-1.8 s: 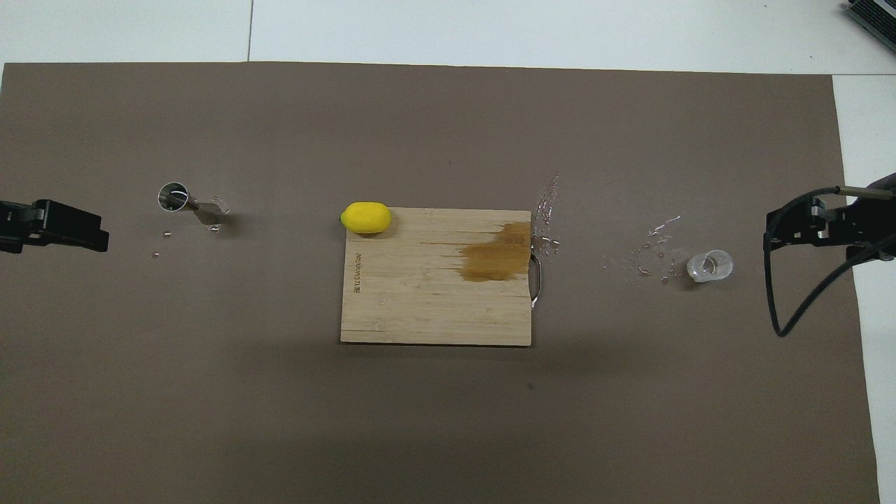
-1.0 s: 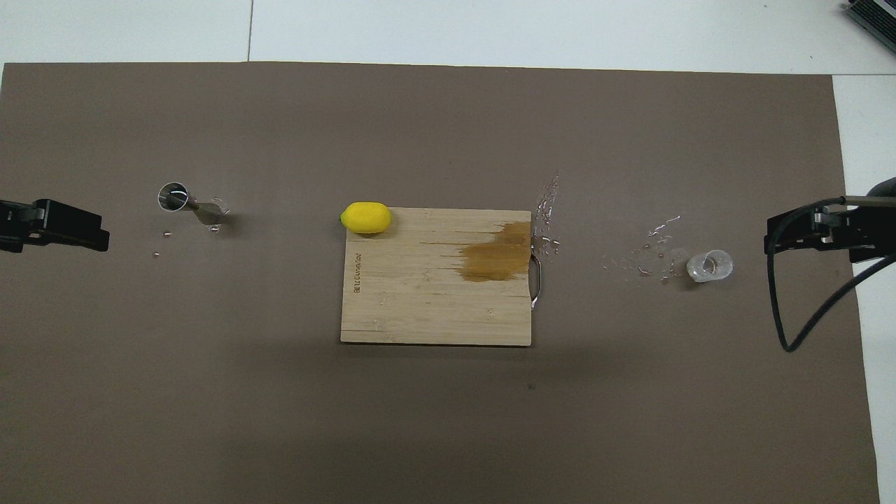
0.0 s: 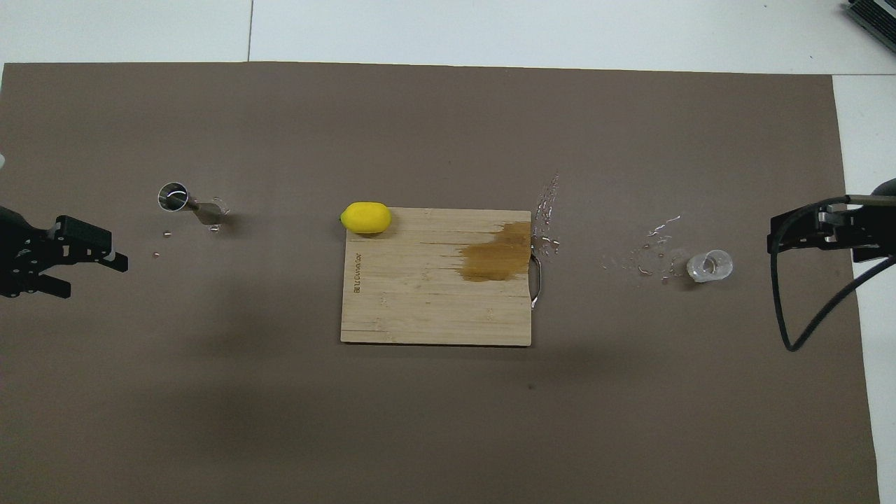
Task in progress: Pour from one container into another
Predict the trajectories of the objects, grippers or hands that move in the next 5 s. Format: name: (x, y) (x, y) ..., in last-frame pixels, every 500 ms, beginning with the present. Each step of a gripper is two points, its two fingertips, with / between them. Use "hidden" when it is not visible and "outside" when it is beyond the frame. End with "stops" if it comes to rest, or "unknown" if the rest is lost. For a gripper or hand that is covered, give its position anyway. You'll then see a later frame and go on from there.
metal jigger: (190, 204) (190, 204) (190, 204) (190, 204) (190, 204) (190, 204) (190, 204) (190, 204) (190, 203) (193, 200) (245, 181)
robot's left gripper: (121, 264)/(67, 289) (129, 232)/(112, 291) (109, 194)/(133, 245) (126, 184)/(158, 221) (148, 179)/(182, 214) (159, 177)/(191, 209) (161, 177)/(191, 207) (162, 180)/(191, 208) (166, 181)/(191, 205) (176, 182)/(195, 201) (232, 161)/(248, 186)

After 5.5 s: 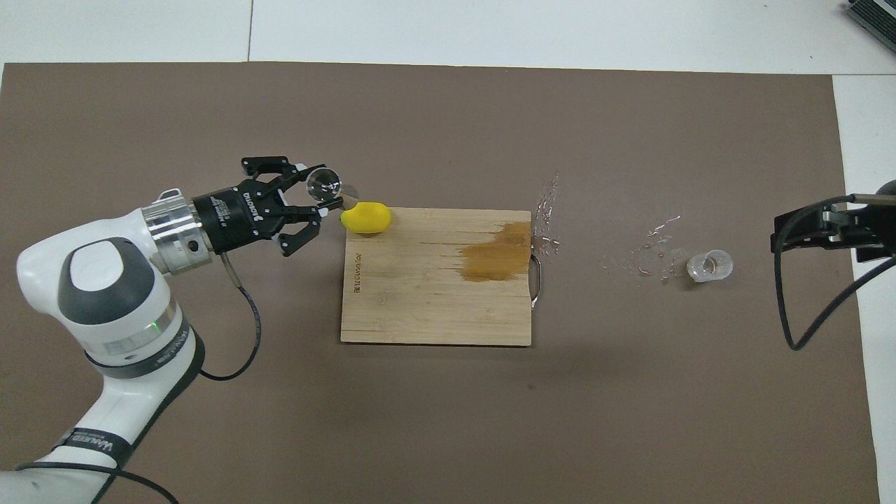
metal jigger: (330, 188) (422, 220) (489, 247) (500, 251) stops
small clear glass: (710, 266) (710, 266) (710, 266) (710, 266) (710, 266) (710, 266) (710, 266) (710, 266) (710, 273) (708, 261) (687, 242)
robot's left gripper: (324, 167)/(338, 194) (445, 213)/(459, 241) (493, 228)/(505, 256) (506, 232)/(518, 259) (503, 231)/(515, 257) (490, 219)/(513, 269) (490, 219)/(512, 269) (445, 204)/(469, 251) (337, 158)/(361, 214) (259, 104)/(267, 170) (235, 144)/(189, 187)
robot's right gripper: (857, 252)/(776, 244) (868, 250)/(789, 237) (842, 255)/(781, 208) (786, 260)/(758, 200) (764, 273)/(747, 219) (750, 283)/(735, 234) (724, 293)/(709, 247) (709, 299)/(697, 255) (698, 289)/(692, 264) (701, 278)/(695, 252) (669, 254)/(664, 226)

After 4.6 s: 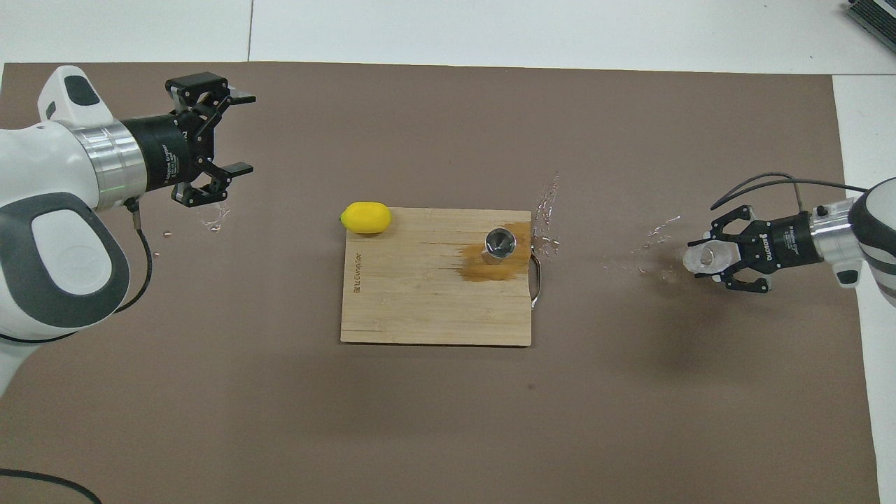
small clear glass: (707, 258) (681, 238) (618, 207) (574, 200) (536, 214) (519, 220) (514, 222) hidden hidden (517, 231) (519, 228)
robot's left gripper: (247, 95)/(248, 161) (233, 168)/(175, 199) (155, 239)/(79, 240) (105, 249)/(23, 252) stops
robot's right gripper: (696, 273)/(690, 247) (660, 248)/(656, 220) (594, 216)/(595, 187) (560, 225)/(560, 196) (530, 235)/(528, 205) (536, 230)/(532, 200) (530, 233)/(522, 204) (535, 237)/(523, 209) (539, 239)/(526, 212) (534, 243)/(526, 214) (533, 244)/(530, 214)

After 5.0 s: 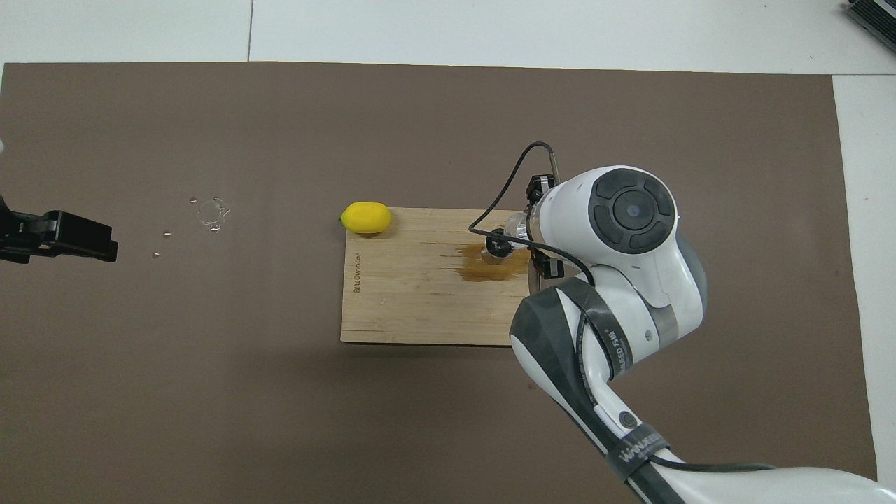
small clear glass: (519, 228) (525, 227) (592, 213) (651, 231) (701, 252) (729, 263) (740, 260) stops
robot's right gripper: (533, 244)/(530, 214) (531, 244)/(532, 214) (582, 234)/(586, 207) (654, 251)/(656, 224) (703, 275)/(702, 249) (720, 275)/(719, 249) (726, 271)/(727, 246) (746, 284)/(741, 235) (737, 285)/(710, 240) (720, 276)/(671, 249) (792, 244)/(723, 228)

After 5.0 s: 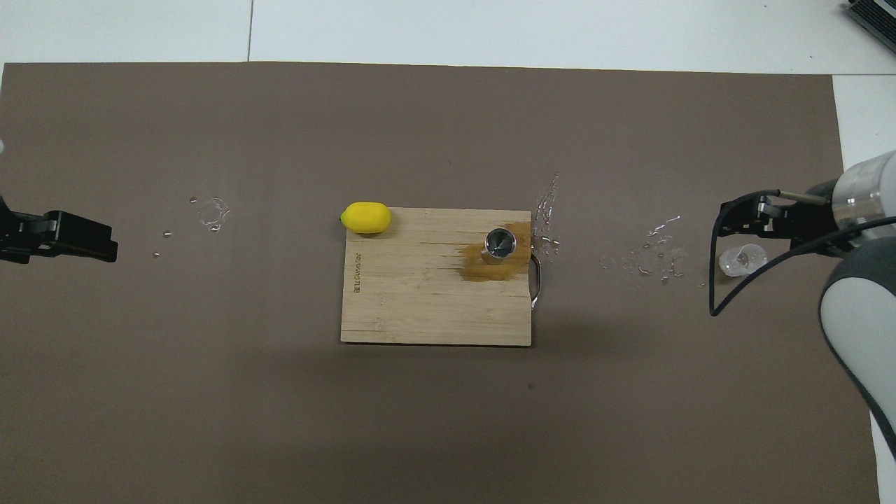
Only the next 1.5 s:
robot's right gripper: (799, 242)/(729, 226) (834, 243)/(756, 228) (827, 247)/(750, 234) (825, 244)/(748, 237)

